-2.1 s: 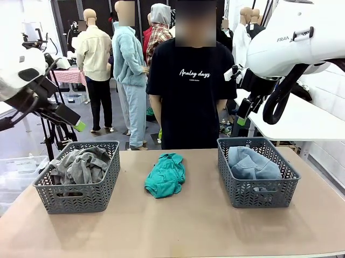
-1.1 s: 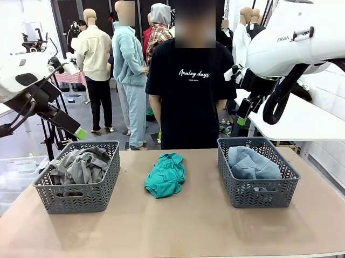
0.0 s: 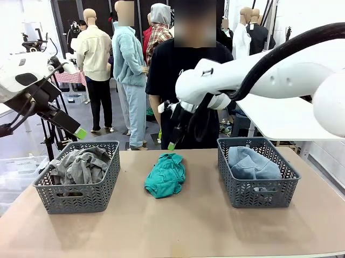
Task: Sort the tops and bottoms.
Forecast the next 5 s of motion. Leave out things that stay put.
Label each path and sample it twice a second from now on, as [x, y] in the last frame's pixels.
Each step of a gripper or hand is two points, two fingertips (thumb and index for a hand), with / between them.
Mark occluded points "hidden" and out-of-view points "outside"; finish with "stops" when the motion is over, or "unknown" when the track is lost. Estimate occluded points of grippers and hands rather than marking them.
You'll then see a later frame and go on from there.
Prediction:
teal shirt: [165, 176] [165, 176] [165, 176] [166, 175] [166, 175] [167, 174] [170, 151] [172, 134] [172, 138] stops
human hand: outside outside outside outside outside outside outside outside outside [160, 144]/[158, 148] [127, 139]/[123, 142]
robot's right gripper: [180, 141]/[171, 148] [175, 159]/[167, 167] [173, 170]/[166, 179] [175, 176]/[170, 185] [174, 179]/[171, 183] [173, 179]/[172, 180] [174, 142]/[173, 143] [176, 114]/[175, 115] [176, 120]/[175, 121] stops

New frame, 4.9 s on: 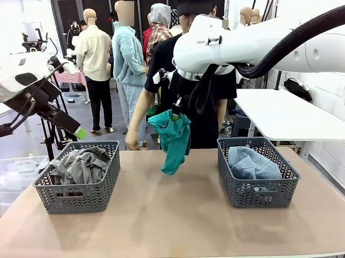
teal shirt: [172, 138] [172, 138] [172, 138] [172, 138] [172, 138] [172, 138] [172, 138] [156, 130] [128, 121] [89, 119] [78, 139]
human hand: [136, 147]/[132, 150] [92, 107]/[87, 111] [94, 108]/[91, 117] [96, 110]/[91, 121] [97, 109]/[93, 120] stops
robot's left gripper: [83, 135]/[65, 125] [83, 135]/[65, 125] [83, 135]/[65, 125] [83, 135]/[65, 125] [81, 134]/[64, 124] [39, 113]/[19, 101] [4, 101]/outside [3, 105]/outside stops
robot's right gripper: [176, 119]/[175, 120] [176, 119]/[175, 120] [176, 119]/[175, 120] [176, 119]/[175, 120] [176, 119]/[175, 120] [176, 119]/[175, 120] [176, 119]/[175, 120] [166, 115]/[165, 116] [134, 100]/[133, 101] [95, 94]/[96, 96] [87, 118]/[87, 119]

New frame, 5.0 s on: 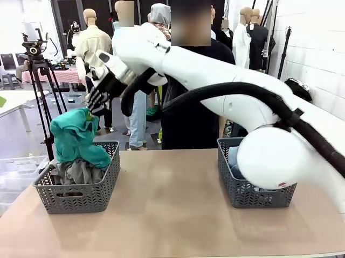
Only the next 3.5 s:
teal shirt: [78, 139] [81, 148] [83, 154] [82, 155] [82, 155] [82, 155] [85, 157] [85, 157]
human hand: [99, 110]/[95, 121] [143, 131]/[140, 137] outside outside outside outside outside outside
robot's right gripper: [87, 118]/[87, 119] [90, 136]/[91, 138] [99, 149]/[99, 151] [94, 147]/[96, 152] [92, 134]/[96, 146] [95, 118]/[97, 133] [101, 110]/[103, 124] [99, 112]/[100, 126]

